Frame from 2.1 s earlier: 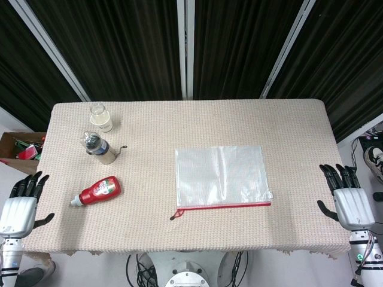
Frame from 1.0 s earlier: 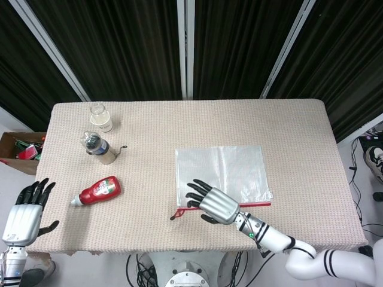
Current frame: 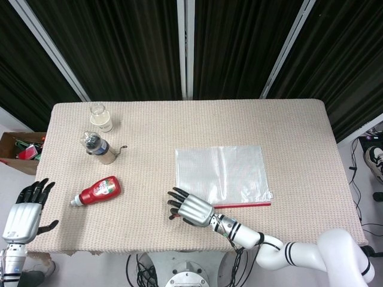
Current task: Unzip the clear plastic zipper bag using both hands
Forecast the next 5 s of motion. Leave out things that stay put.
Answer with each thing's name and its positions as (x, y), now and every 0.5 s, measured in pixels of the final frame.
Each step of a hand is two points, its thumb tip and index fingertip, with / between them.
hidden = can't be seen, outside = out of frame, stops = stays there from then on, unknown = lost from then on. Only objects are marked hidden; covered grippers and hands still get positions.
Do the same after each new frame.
left robot hand: (58, 221)/(54, 182) (59, 221)/(55, 182) (58, 221)/(55, 182) (61, 220)/(59, 181) (98, 209)/(101, 172) (134, 201)/(142, 168) (163, 197)/(174, 169) (178, 196)/(182, 171) (180, 195)/(184, 175) (184, 197)/(185, 178) (186, 197)/(185, 179)
right robot hand: (183, 219)/(171, 213) (181, 217)/(171, 211) (179, 216)/(172, 212) (178, 216)/(172, 213) (182, 212)/(176, 209) (186, 205)/(180, 202) (189, 198)/(183, 194) (191, 195)/(184, 191) stops

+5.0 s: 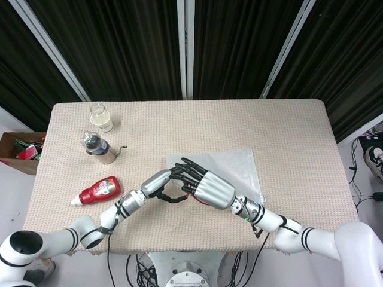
clear plastic bag with red zipper: (217, 178) (216, 178) (217, 177) (216, 177) (214, 176) (213, 177) (212, 177) (210, 176) (209, 176) (209, 175) (210, 173)
left robot hand: (186, 197)/(185, 179) (184, 196)/(184, 180) (181, 193)/(182, 182) (180, 192)/(181, 184) (181, 192)/(180, 187) (179, 190)/(178, 187) (176, 183)/(174, 180) (173, 178)/(171, 175) (169, 172)/(167, 170) (165, 169)/(163, 167) (163, 168)/(161, 166)
right robot hand: (190, 194)/(183, 190) (190, 197)/(183, 193) (189, 201)/(182, 197) (191, 201)/(184, 198) (194, 199)/(187, 196) (197, 199)/(190, 196) (202, 203)/(195, 200) (207, 206)/(200, 203) (215, 209)/(209, 206) (239, 210)/(233, 207) (262, 210)/(257, 208)

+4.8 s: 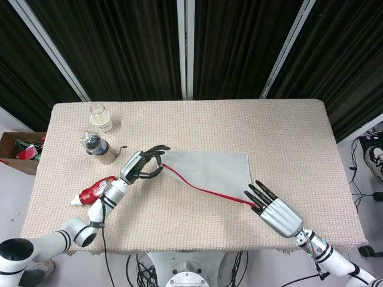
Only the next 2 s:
left robot hand: (162, 167)/(160, 165) (163, 169)/(162, 167) (159, 176)/(163, 160) (109, 174)/(111, 150) (56, 189)/(51, 163)
right robot hand: (257, 210)/(252, 207) (269, 211)/(264, 208) (276, 211)/(262, 188) (300, 196)/(294, 163) (322, 192)/(326, 157)

